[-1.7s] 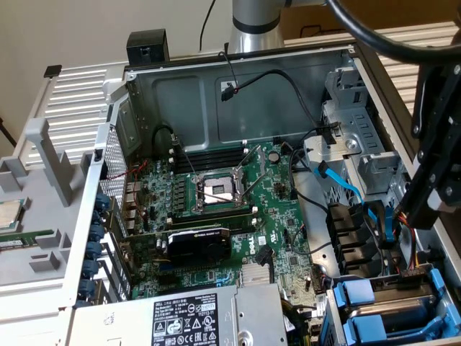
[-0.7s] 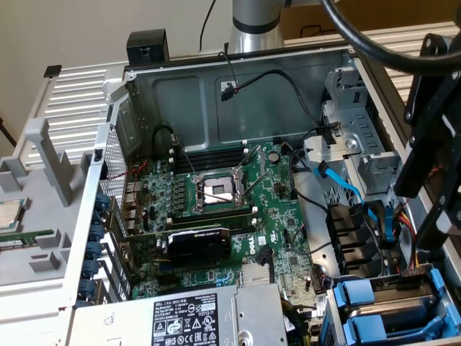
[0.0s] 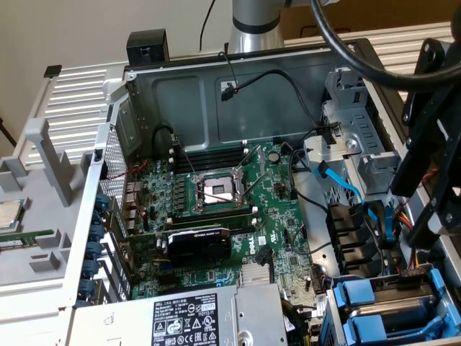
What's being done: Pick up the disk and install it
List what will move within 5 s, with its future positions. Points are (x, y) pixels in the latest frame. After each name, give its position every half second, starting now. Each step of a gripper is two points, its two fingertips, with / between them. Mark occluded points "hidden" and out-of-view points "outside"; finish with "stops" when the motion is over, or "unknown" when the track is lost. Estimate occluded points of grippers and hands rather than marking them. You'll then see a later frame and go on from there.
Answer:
black robot gripper: (399, 192)/(416, 244) (401, 206)/(417, 261) (402, 219)/(417, 275) (399, 218)/(411, 274) (396, 216)/(406, 272) (393, 217)/(400, 272) (391, 216)/(398, 271) (389, 214)/(396, 270) (388, 213)/(394, 268) stops

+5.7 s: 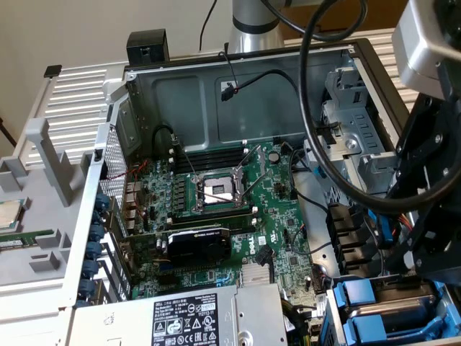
black robot gripper: (386, 211)/(393, 267) (385, 212)/(393, 267) (383, 213)/(392, 266) (382, 213)/(392, 266) (382, 211)/(392, 264) (383, 210)/(392, 263) (385, 213)/(393, 266) (385, 215)/(394, 269) (386, 218)/(393, 272) (386, 220)/(393, 274) (386, 222)/(393, 277)

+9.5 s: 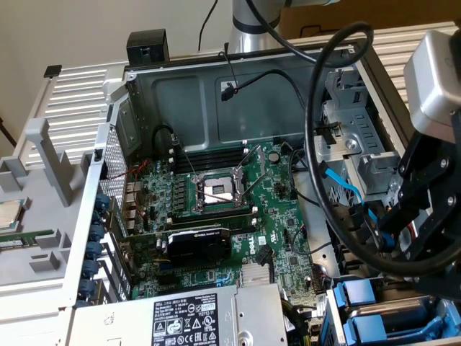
black robot gripper: (382, 227)/(389, 278) (383, 229)/(389, 276) (384, 232)/(389, 268) (385, 233)/(389, 264) (385, 236)/(388, 257) (385, 239)/(388, 253) (385, 239)/(388, 253) (385, 239)/(388, 252) stops

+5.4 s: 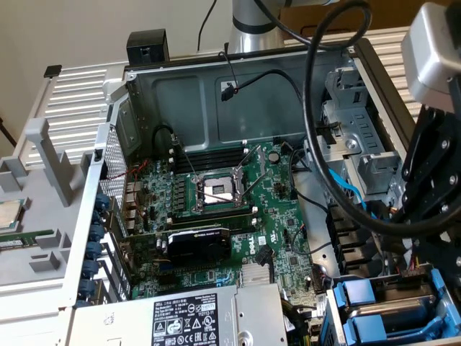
black robot gripper: (385, 233)/(388, 246) (388, 242)/(391, 255) (390, 249)/(393, 262) (392, 253)/(395, 266) (393, 258)/(396, 270) (395, 262)/(398, 275) stops

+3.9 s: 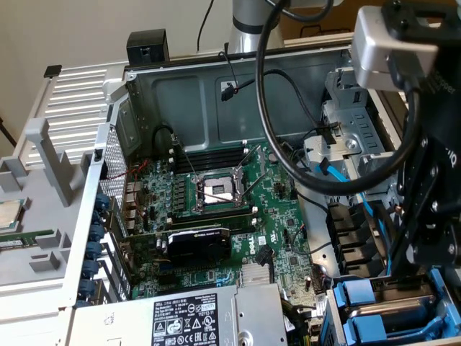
black robot gripper: (395, 265)/(398, 277) (396, 265)/(399, 277) (396, 265)/(399, 276) (396, 265)/(399, 276) (395, 263)/(398, 274) (392, 258)/(395, 270) (391, 256)/(394, 267) stops

